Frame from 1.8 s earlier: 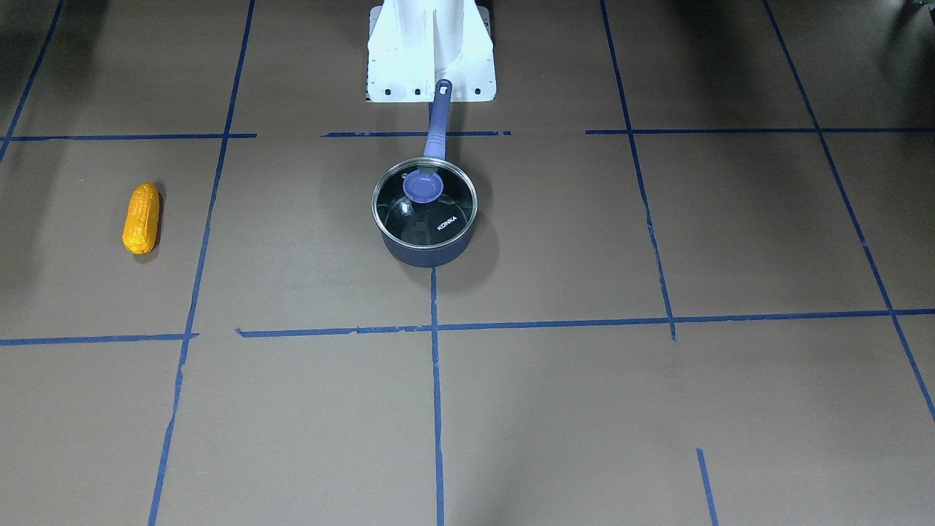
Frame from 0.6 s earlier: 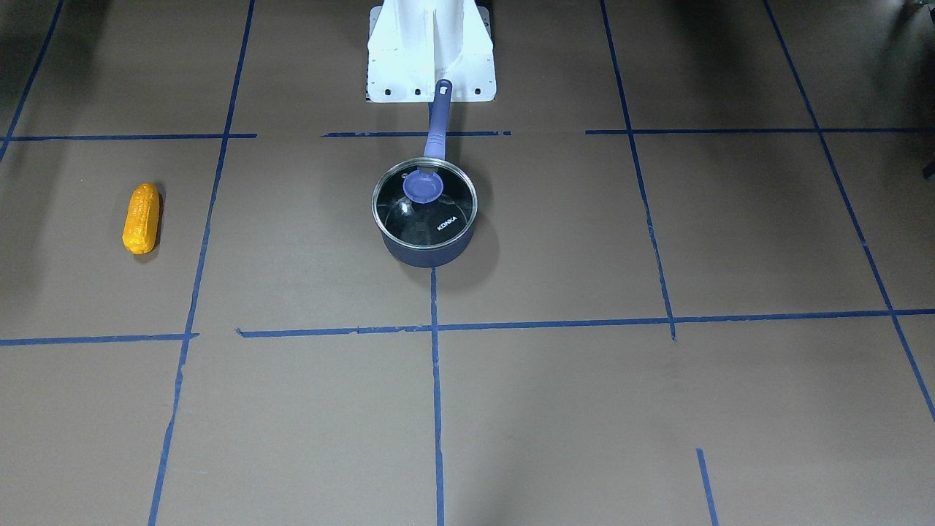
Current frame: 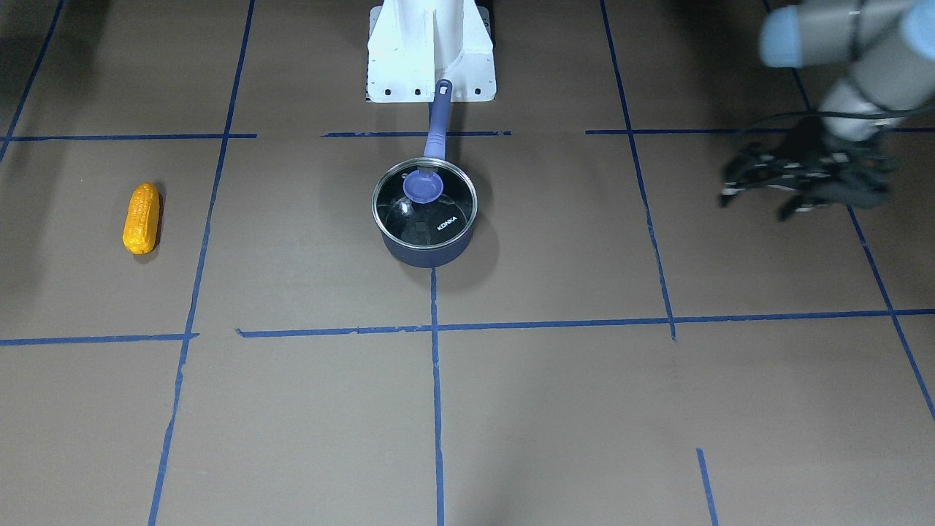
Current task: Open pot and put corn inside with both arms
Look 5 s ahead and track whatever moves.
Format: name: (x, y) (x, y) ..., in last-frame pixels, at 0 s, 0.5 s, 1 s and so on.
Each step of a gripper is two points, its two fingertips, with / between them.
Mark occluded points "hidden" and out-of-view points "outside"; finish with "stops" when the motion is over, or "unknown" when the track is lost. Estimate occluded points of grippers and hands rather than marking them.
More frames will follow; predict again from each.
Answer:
glass lid with blue knob: (424, 203) (424, 203) (424, 203) (424, 203) (424, 203) (438, 204) (463, 204) (527, 213) (594, 221) (603, 221) (590, 217)
robot's left gripper: (769, 218)/(714, 205) (537, 178)/(481, 175) (454, 174)/(398, 173) (447, 185)/(392, 183) (444, 195)/(392, 193) (440, 198)/(401, 197) (475, 195)/(434, 193) (601, 205)/(562, 198) (638, 217)/(602, 209) (606, 215)/(573, 207) (601, 212)/(562, 203)

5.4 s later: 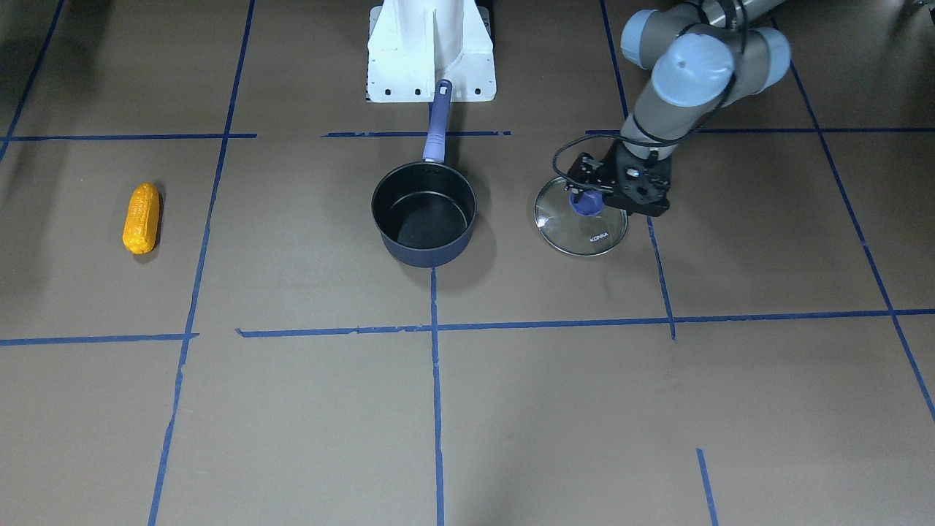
yellow corn cob: (142, 218) (142, 218) (142, 218) (142, 218) (142, 218) (172, 217) (207, 216) (248, 214) (347, 206) (428, 200) (425, 208)
robot's left gripper: (626, 213)/(578, 201) (807, 233)/(750, 214) outside outside stops
robot's right gripper: outside outside outside (103, 219)/(46, 227) (170, 218)/(119, 225) (174, 223)/(132, 228) (178, 225)/(158, 228) (272, 215)/(250, 219) (410, 205)/(388, 207) (444, 196)/(420, 198) (453, 192)/(402, 196)

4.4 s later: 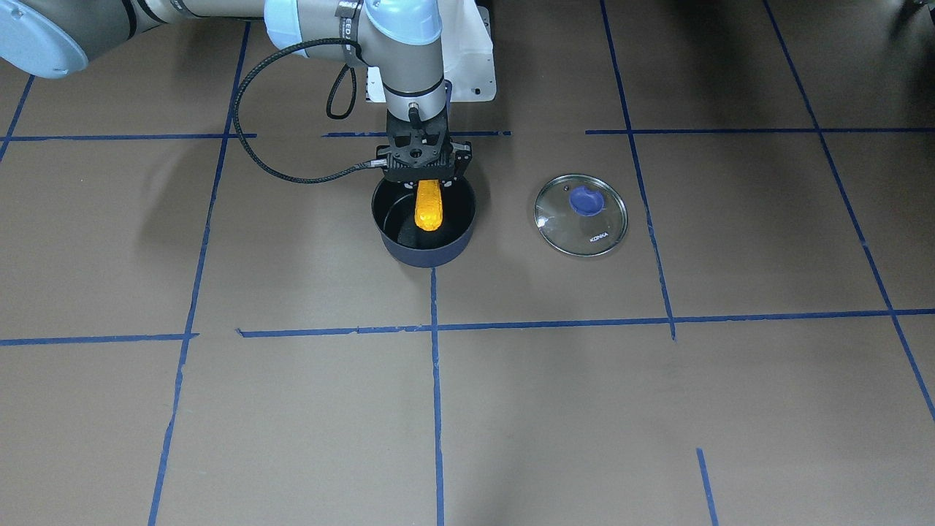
yellow corn cob: (428, 199) (426, 206) (423, 214) stops
robot's right gripper: (444, 197)/(421, 198) (454, 190)/(406, 195) (381, 236)/(323, 244) (90, 292)/(19, 314) outside outside stops

